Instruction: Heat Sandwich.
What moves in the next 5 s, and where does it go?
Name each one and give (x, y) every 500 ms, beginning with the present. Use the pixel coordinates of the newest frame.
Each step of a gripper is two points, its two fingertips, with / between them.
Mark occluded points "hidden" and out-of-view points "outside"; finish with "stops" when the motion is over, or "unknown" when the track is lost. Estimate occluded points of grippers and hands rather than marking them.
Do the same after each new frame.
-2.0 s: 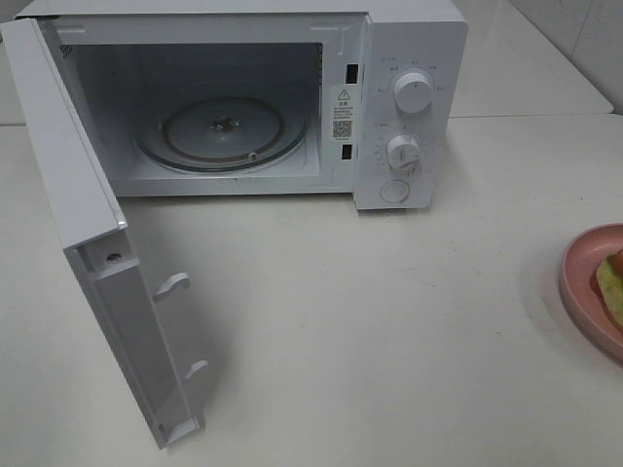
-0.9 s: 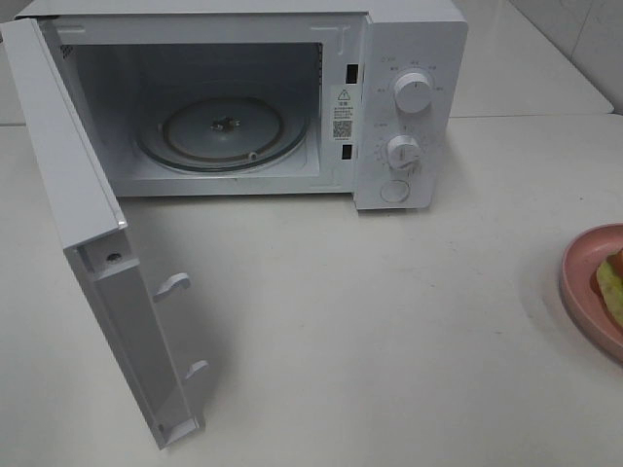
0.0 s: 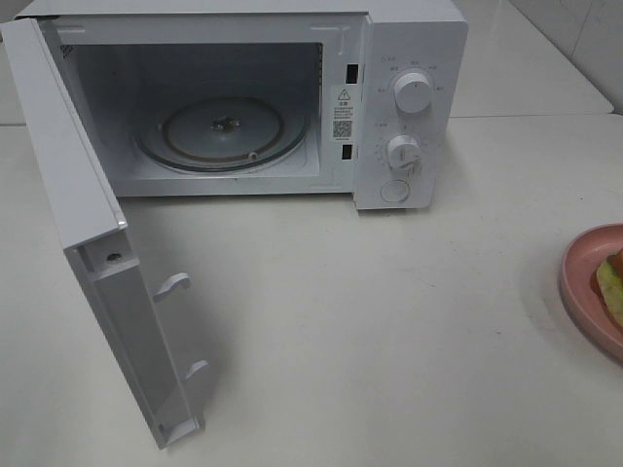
white microwave door: (95, 214) (95, 214) (95, 214) (95, 214) (101, 213) (116, 210) (169, 176) (197, 140) (202, 126) (202, 123) (203, 119)
black robot gripper: outside outside outside outside outside (49, 131)/(54, 146) (95, 124)/(100, 138) (176, 121)/(179, 135) (250, 106)/(253, 119) (301, 78)/(303, 92) (336, 76)/(337, 89)

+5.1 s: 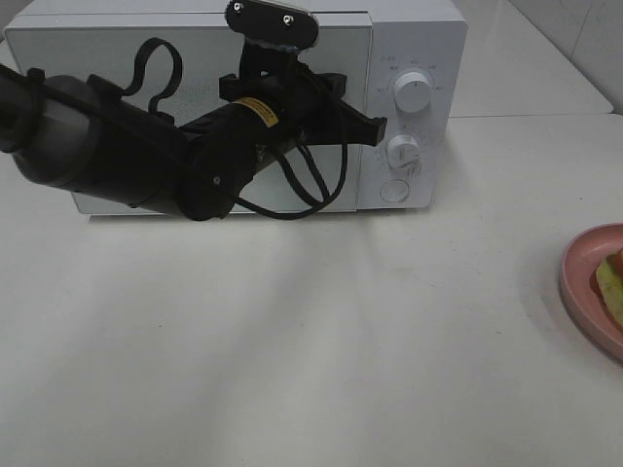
black robot gripper: (343, 77)/(344, 90) (348, 79)/(348, 91) (343, 92)/(343, 104) (329, 152)/(327, 165) (314, 223)/(308, 239) (228, 247)/(221, 265) (123, 241)/(114, 260) outside outside outside outside

